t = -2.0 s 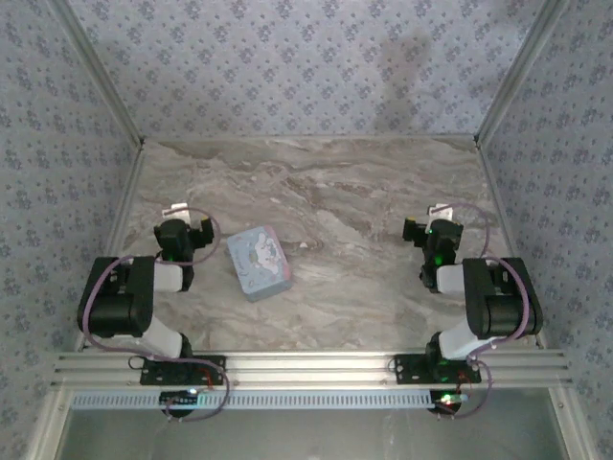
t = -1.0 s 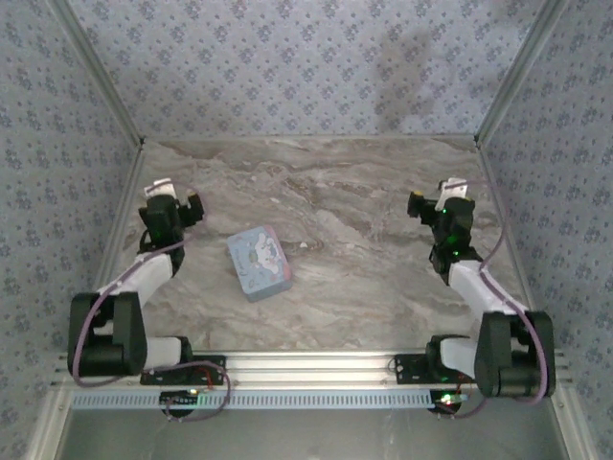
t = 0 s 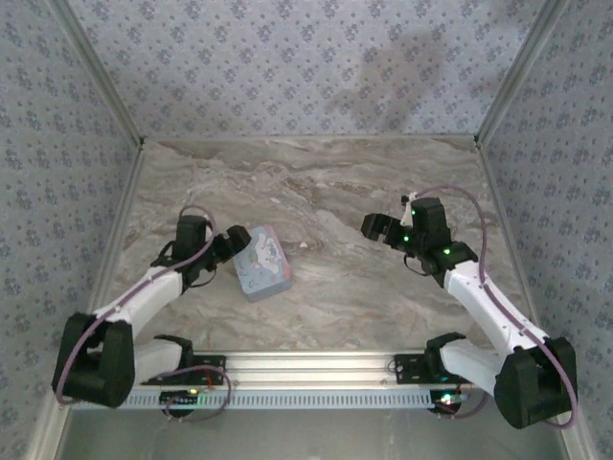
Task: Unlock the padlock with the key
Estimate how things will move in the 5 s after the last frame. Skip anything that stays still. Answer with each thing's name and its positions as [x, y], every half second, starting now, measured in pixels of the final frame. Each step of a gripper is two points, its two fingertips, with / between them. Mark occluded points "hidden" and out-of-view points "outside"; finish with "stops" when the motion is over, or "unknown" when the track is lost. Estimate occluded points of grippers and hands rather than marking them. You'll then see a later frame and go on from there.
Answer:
light blue cartoon tin box: [259, 263] [277, 256] [296, 255] [298, 252] [299, 245] stops
small blue padlock: hidden [301, 265] [311, 274] [310, 273] [304, 269] stops
small silver key: [365, 233] [365, 233] [365, 233] [365, 233] [365, 233] [365, 233] [365, 233] [365, 233] [365, 233] hidden [356, 211]
robot's left gripper: [225, 252]/[246, 236] [265, 223]/[286, 212] [282, 220]/[306, 213] [256, 261]/[281, 252] [266, 242]/[290, 232] [266, 227]/[289, 217] [250, 233]/[274, 222] [243, 249]/[267, 238] [243, 252]/[267, 240] [242, 253]/[266, 240] [253, 236]/[275, 225]
robot's right gripper: [366, 223]/[392, 232] [361, 234]/[388, 242] [346, 239]/[373, 244] [319, 227]/[344, 230] [309, 231]/[330, 232] [317, 232]/[339, 233] [345, 218]/[363, 218] [352, 227]/[365, 226] [357, 229]/[363, 229] [361, 229]/[362, 229] [366, 205]/[366, 205]

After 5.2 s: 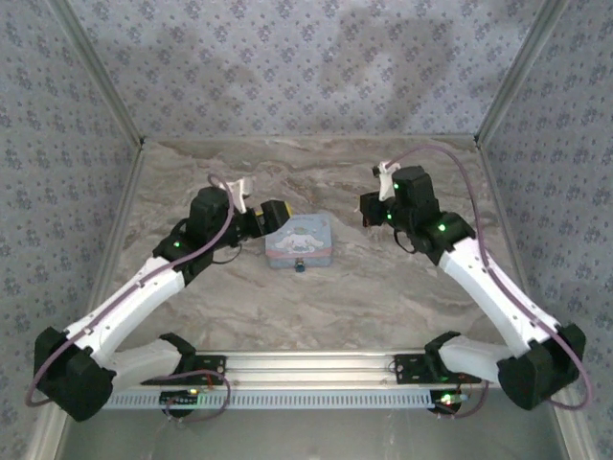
small silver key: [356, 211] [340, 215] [340, 215] [341, 213] [341, 211] [345, 211] [347, 212] [348, 211] [346, 208] [340, 204] [339, 204]
robot's left gripper: [270, 217]/[289, 209] [314, 206]/[328, 202] [332, 210]/[341, 207] [338, 207]/[341, 206] [340, 204]/[340, 204] [344, 208]/[344, 208] [347, 211]/[347, 211] [348, 207]/[348, 207] [335, 204]/[344, 204] stops
robot's right gripper: [362, 200]/[363, 200] [344, 215]/[345, 214] [346, 212]/[346, 212] [346, 212]/[346, 212] [343, 212]/[352, 209] [355, 212]/[362, 208] [346, 217]/[352, 212] [348, 216]/[349, 216] [348, 218]/[348, 217] [345, 209]/[345, 209] [344, 206]/[345, 206]

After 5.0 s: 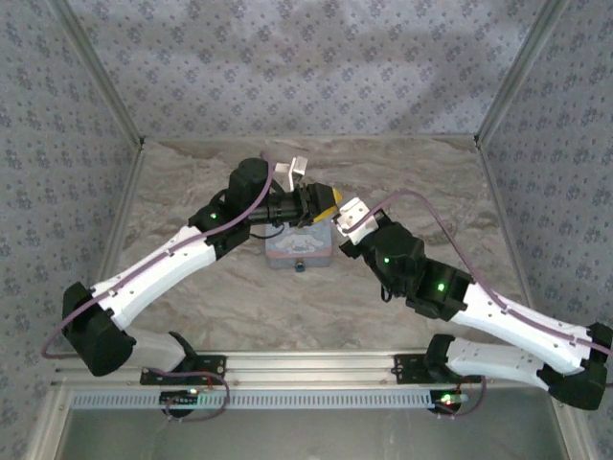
small silver key: [339, 204] hidden hidden [329, 215] [331, 212] [334, 210] [334, 209] [333, 208] [334, 212] [334, 207] [333, 205]
robot's left gripper: [336, 207]/[342, 200] [338, 204]/[340, 201] [338, 203]/[339, 203] [327, 207]/[327, 207] [328, 205]/[329, 205] [334, 200]/[334, 200] [333, 199]/[333, 199] [327, 199]/[332, 199] [331, 202]/[331, 202] [331, 197]/[331, 197] [331, 197]/[331, 197]
robot's right gripper: [344, 206]/[345, 206] [341, 207]/[341, 207] [334, 215]/[342, 208] [370, 204]/[385, 201] [346, 204]/[351, 204] [337, 206]/[339, 206] [336, 206]/[336, 206] [335, 209]/[335, 209] [337, 211]/[337, 211] [336, 211]/[338, 208] [334, 207]/[336, 205]

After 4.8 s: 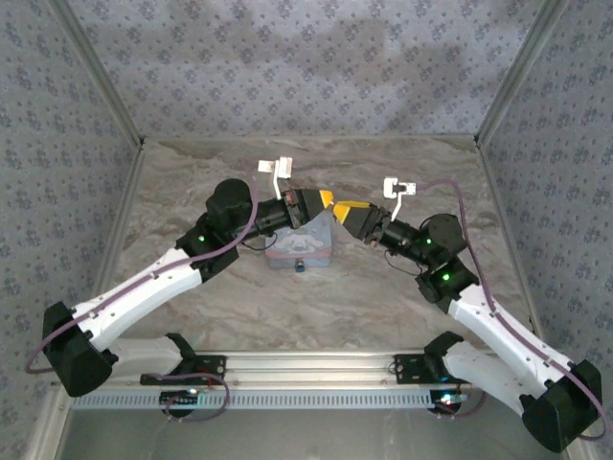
light blue cartoon tin box: [299, 241] [299, 241] [299, 241] [299, 241] [299, 241] [299, 241] [303, 235] [307, 229] [307, 228] [312, 224] [313, 223]
small blue padlock: [300, 266] [300, 266] [300, 266] [300, 266] [300, 266] [300, 266] [302, 261] hidden [304, 253] [307, 249] [317, 245]
robot's left gripper: [331, 196]/[331, 196] [330, 195]/[330, 195] [329, 194]/[330, 194] [329, 195]/[330, 195] [301, 210]/[315, 209] [274, 273]/[296, 270] [273, 259]/[295, 253] [287, 247]/[310, 243] [287, 254]/[313, 259] [299, 250]/[323, 259] [318, 253]/[332, 261]
robot's right gripper: [335, 208]/[338, 205] [332, 208]/[334, 206] [333, 206]/[333, 205] [334, 206]/[334, 206] [345, 204]/[345, 203] [341, 211]/[342, 211] [342, 217]/[343, 217] [345, 210]/[345, 210] [346, 194]/[347, 194] stops

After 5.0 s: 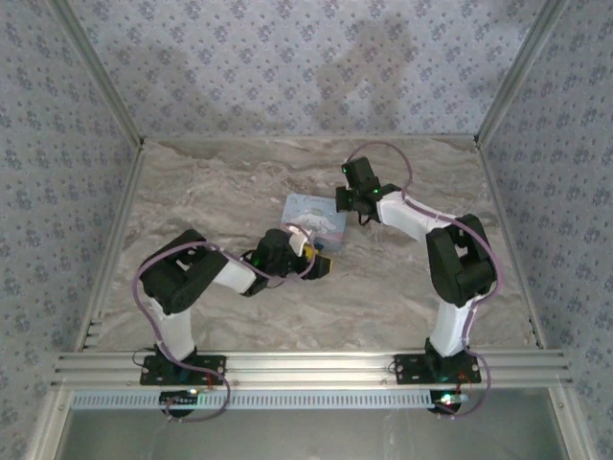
robot's left gripper: [318, 253]/[332, 260] [316, 246]/[328, 251] [300, 248]/[319, 255] [314, 243]/[331, 252] [320, 244]/[334, 250] [318, 242]/[329, 245] [322, 244]/[332, 246] [326, 247]/[335, 249] stops

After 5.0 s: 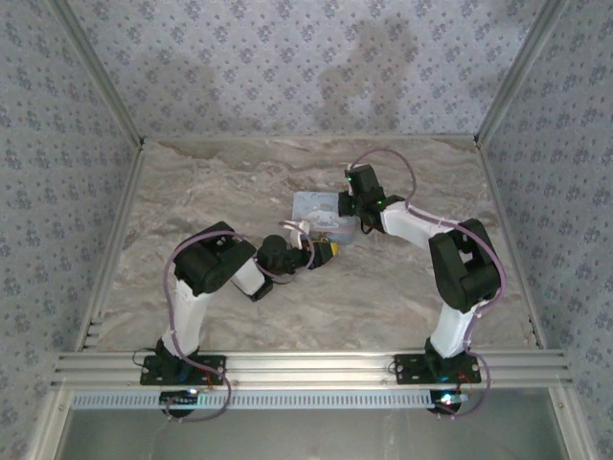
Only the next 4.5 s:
light blue cartoon tin box: [324, 218] [324, 218] [326, 217] [327, 215] [330, 215] [333, 215] stops
small blue padlock: [326, 241] [329, 240] [328, 239] [329, 238] [333, 241] [335, 241] stops
small silver key: hidden hidden hidden hidden hidden [366, 219] [359, 246] [351, 247] [343, 244] [341, 244]
robot's left gripper: [328, 245]/[336, 246] [328, 243]/[334, 243] [326, 241]/[332, 241] [329, 240]/[332, 239] [331, 239]/[332, 239] [332, 239]/[333, 238] [334, 237]/[335, 236] stops
robot's right gripper: [348, 199]/[348, 199] [348, 200]/[349, 200] [350, 201]/[351, 201] [351, 201]/[351, 201] [354, 205]/[355, 205] [370, 219]/[371, 219] [363, 250]/[364, 251] [353, 253]/[353, 253] [346, 248]/[346, 248] [344, 249]/[344, 249]

